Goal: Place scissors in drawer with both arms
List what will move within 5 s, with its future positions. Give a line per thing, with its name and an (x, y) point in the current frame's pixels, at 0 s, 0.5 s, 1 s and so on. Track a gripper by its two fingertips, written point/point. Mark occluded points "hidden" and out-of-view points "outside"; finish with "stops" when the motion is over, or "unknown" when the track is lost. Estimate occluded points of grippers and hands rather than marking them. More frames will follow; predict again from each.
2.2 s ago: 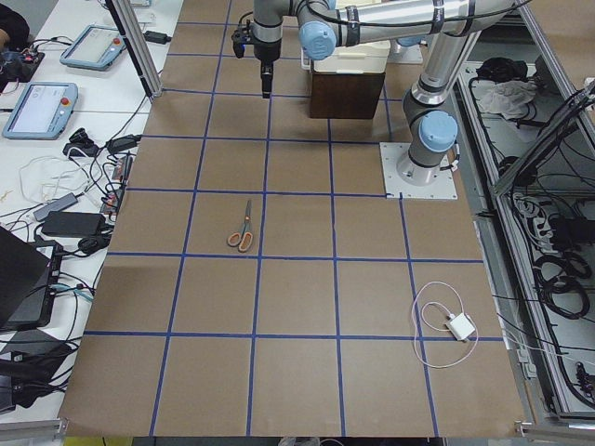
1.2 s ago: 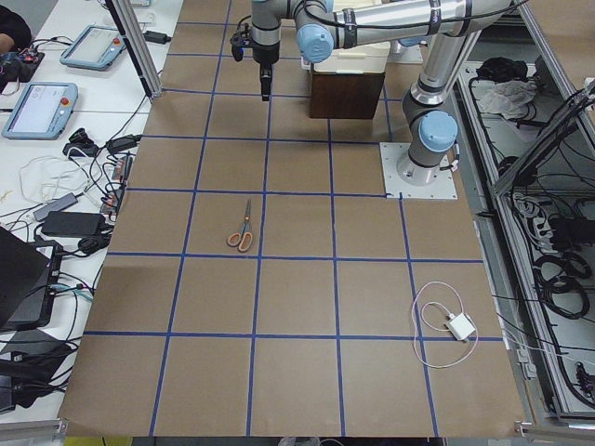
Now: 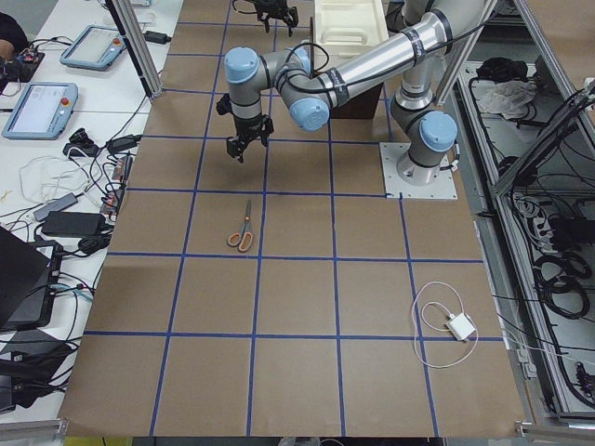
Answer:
orange-handled scissors: (243, 230) (243, 230) (243, 230) (243, 230) (243, 230) (243, 230) (243, 230) (241, 230) (237, 228) (228, 208) (225, 199)
robot's left gripper: (242, 162)/(264, 147) (235, 187)/(262, 179) (228, 206)/(255, 204) (228, 215)/(254, 215) (230, 222)/(256, 223) (231, 224)/(256, 225) (233, 225)/(255, 226) (239, 227)/(250, 227) (236, 223)/(246, 224) (227, 204)/(236, 205) (223, 185)/(232, 186)
robot's right gripper: (290, 38)/(269, 34) (292, 42)/(270, 43) (298, 44)/(277, 47) (295, 45)/(273, 47) (300, 48)/(279, 52) (301, 51)/(280, 56) (302, 54)/(281, 59) (304, 53)/(283, 59) (305, 53)/(284, 60) (304, 55)/(284, 61) (302, 58)/(282, 64)

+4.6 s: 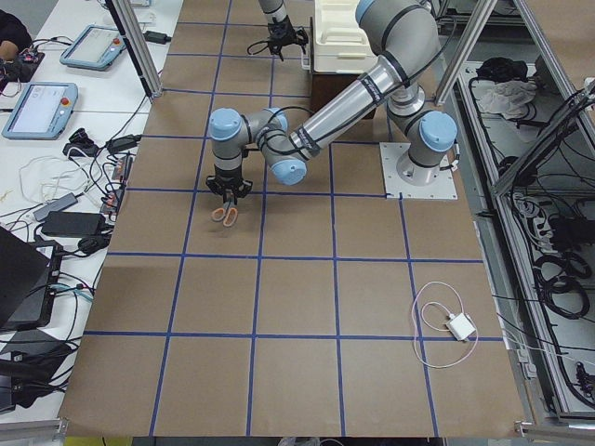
orange-handled scissors: (227, 206) (225, 198) (224, 191) stops
wooden drawer with white handle: (332, 61) (328, 61) (324, 61) (321, 61) (319, 61) (318, 61) (310, 61) (302, 61) (295, 61) stops
robot's left gripper: (226, 201)/(236, 203) (223, 184)/(232, 186) stops
robot's right gripper: (304, 55)/(284, 61) (302, 58)/(281, 64) (296, 59)/(276, 64) (291, 62)/(270, 65) (291, 63)/(271, 67) (289, 63)/(268, 67) (283, 67)/(262, 70) (274, 66)/(253, 68) (267, 64)/(245, 66) (261, 64)/(240, 65) (260, 66)/(239, 67)

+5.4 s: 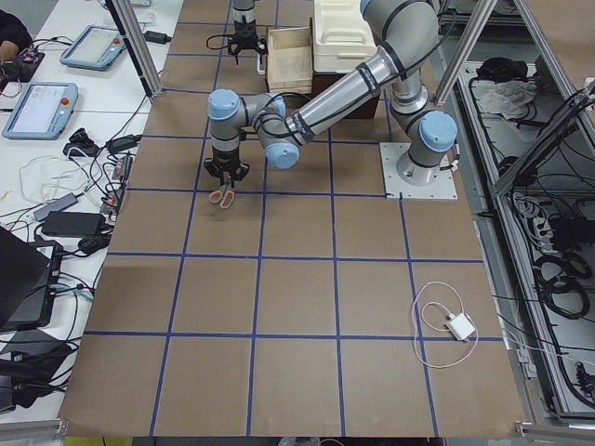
orange-handled scissors: (223, 189) (223, 176) (222, 162) (227, 142) (234, 119) (252, 95) (269, 72) (279, 64) (284, 63) (289, 64) (289, 66)
robot's left gripper: (224, 185)/(233, 186) (223, 182)/(232, 183) (221, 159)/(230, 161) (223, 145)/(232, 147) (233, 113)/(242, 114) (251, 85)/(259, 86) (267, 66)/(276, 67) (280, 59)/(288, 59) (287, 60)/(295, 60) stops
robot's right gripper: (261, 65)/(239, 66) (263, 58)/(241, 58) (270, 33)/(247, 31) (274, 7)/(253, 3) outside outside outside outside stops

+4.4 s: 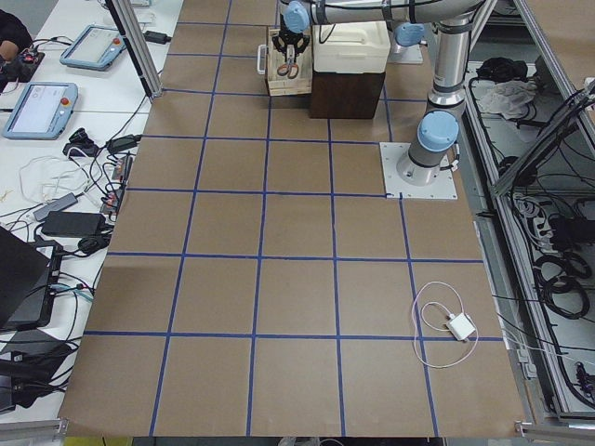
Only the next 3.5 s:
robot's left gripper: (287, 63)/(295, 63) (285, 62)/(297, 62) (276, 49)/(295, 48) (255, 49)/(273, 42) (245, 69)/(256, 54) (247, 91)/(254, 73) (256, 94)/(260, 75) (263, 89)/(267, 69)

